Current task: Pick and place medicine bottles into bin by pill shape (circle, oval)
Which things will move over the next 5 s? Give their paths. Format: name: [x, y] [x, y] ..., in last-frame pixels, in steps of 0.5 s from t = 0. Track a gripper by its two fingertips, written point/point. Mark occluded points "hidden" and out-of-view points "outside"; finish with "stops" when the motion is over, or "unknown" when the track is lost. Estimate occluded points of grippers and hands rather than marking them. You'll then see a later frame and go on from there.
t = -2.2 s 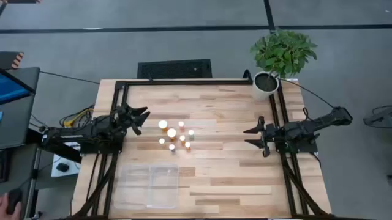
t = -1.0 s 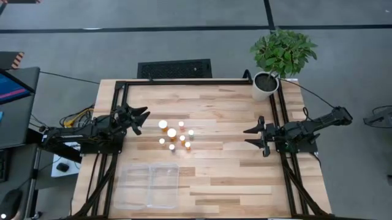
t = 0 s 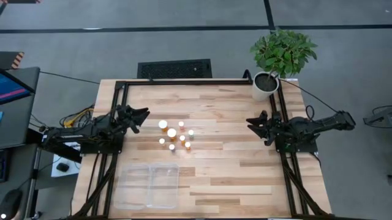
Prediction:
large amber pill bottle: [164, 126] [164, 126] [164, 126] [164, 126] [164, 126] [164, 126] [164, 126] [164, 126] [163, 126] [157, 142] [144, 166]
robot's left gripper: [149, 109]/[150, 112] [145, 104]/[147, 108] [152, 101]/[159, 109] [162, 114]/[165, 124] [161, 117]/[163, 128] [162, 116]/[163, 126] [163, 119]/[164, 128] [165, 121]/[165, 128] [164, 116]/[166, 124] [156, 134]/[158, 142] [143, 161]/[146, 169]
robot's right gripper: [249, 124]/[248, 118] [245, 116]/[246, 110] [234, 124]/[236, 117] [232, 129]/[234, 121] [232, 129]/[234, 121] [232, 130]/[234, 122] stops

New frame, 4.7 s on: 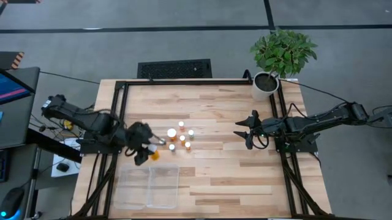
large amber pill bottle: [153, 152] [138, 175] [132, 177] hidden hidden hidden [134, 177] stops
robot's left gripper: [151, 145]/[153, 154] [137, 167]/[141, 175] [131, 171]/[135, 180] [132, 171]/[136, 179] [131, 170]/[135, 178] [131, 171]/[137, 181] [147, 155]/[153, 166] [162, 127]/[167, 138] [160, 125]/[165, 135] [160, 129]/[164, 139] [161, 131]/[165, 141]

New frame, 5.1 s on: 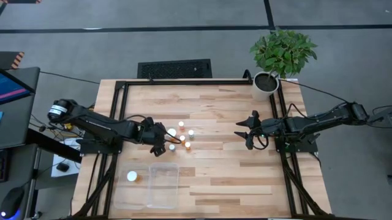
robot's left gripper: [161, 132]/[165, 141] [162, 134]/[165, 144] [162, 137]/[164, 143] [163, 137]/[164, 141] [163, 136]/[165, 141] [164, 151]/[165, 156] [161, 175]/[162, 181] [162, 187]/[162, 193] stops

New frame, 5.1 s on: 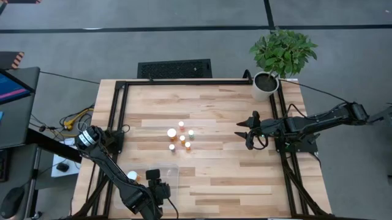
robot's left gripper: [164, 186]/[164, 194] [164, 176]/[166, 187] [170, 141]/[172, 152] [171, 134]/[173, 144] [171, 138]/[173, 148] [172, 141]/[174, 151] [173, 143]/[175, 151] [174, 145]/[175, 153] [174, 145]/[175, 153] [174, 146]/[174, 150] [176, 144]/[177, 149]

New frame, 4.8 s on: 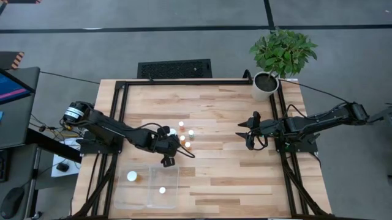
robot's left gripper: [175, 145]/[176, 150] [174, 145]/[175, 150] [157, 169]/[158, 175] [142, 177]/[144, 183] [140, 176]/[142, 181] [143, 172]/[144, 177] stops

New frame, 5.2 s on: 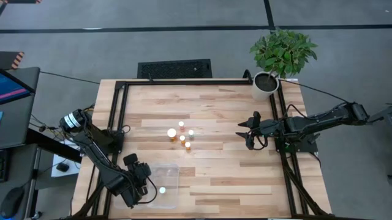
robot's left gripper: [144, 169]/[146, 176] [143, 168]/[146, 177] [142, 167]/[145, 177] [158, 143]/[160, 153] [179, 120]/[180, 130] [174, 120]/[175, 128] [172, 121]/[175, 132] [183, 126]/[184, 138] [190, 136]/[189, 148] [191, 139]/[189, 151] [191, 140]/[189, 152]

